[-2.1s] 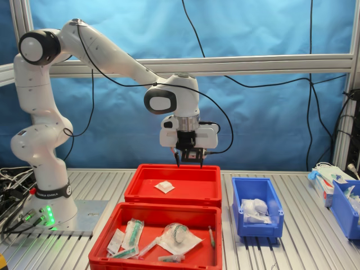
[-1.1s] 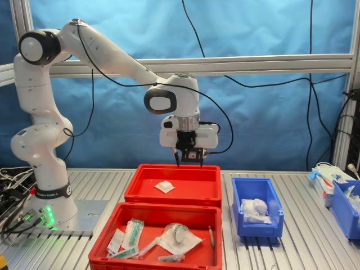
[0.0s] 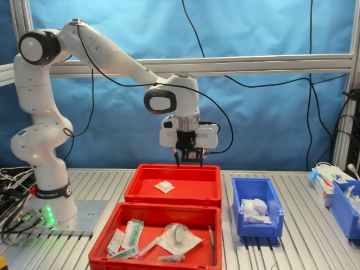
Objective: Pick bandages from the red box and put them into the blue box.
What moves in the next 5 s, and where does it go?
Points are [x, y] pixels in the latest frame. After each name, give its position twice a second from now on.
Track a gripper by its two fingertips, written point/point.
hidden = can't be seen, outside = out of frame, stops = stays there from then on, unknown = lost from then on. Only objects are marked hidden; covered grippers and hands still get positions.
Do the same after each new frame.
gripper: [179, 164]/[201, 165] [179, 163]/[201, 164] [179, 157]/[200, 157] [175, 151]/[194, 150] [164, 160]/[182, 159] [158, 169]/[176, 169] [156, 174]/[174, 174] [157, 181]/[175, 182] stops

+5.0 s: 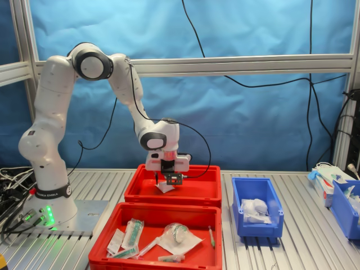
white wrapped bandage packet: [165, 187] [165, 187] [164, 187] [164, 187] [165, 185] [172, 174] [184, 158] [206, 147] [232, 151] [248, 166] [258, 175]
gripper: [157, 183]/[174, 184] [156, 184]/[173, 185] [158, 184]/[171, 184] [162, 184]/[168, 184] [164, 184]/[166, 184] [168, 174]/[170, 174] [184, 155]/[187, 155] [208, 141]/[211, 141] [234, 150]/[237, 150] [249, 163]/[252, 163] [257, 171]/[260, 171]

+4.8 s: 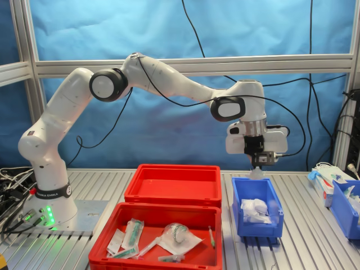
white wrapped bandage packet: [257, 174] [259, 176] [260, 176] [260, 177] [258, 208] [250, 206] stops
gripper: [255, 170]/[258, 170] [259, 171]/[262, 171] [259, 171]/[262, 171] [259, 171]/[262, 171] [256, 170]/[264, 170] [252, 170]/[268, 170] [248, 168]/[271, 167] [246, 153]/[268, 151] [237, 143]/[258, 140] [211, 152]/[232, 151] [187, 158]/[209, 160]

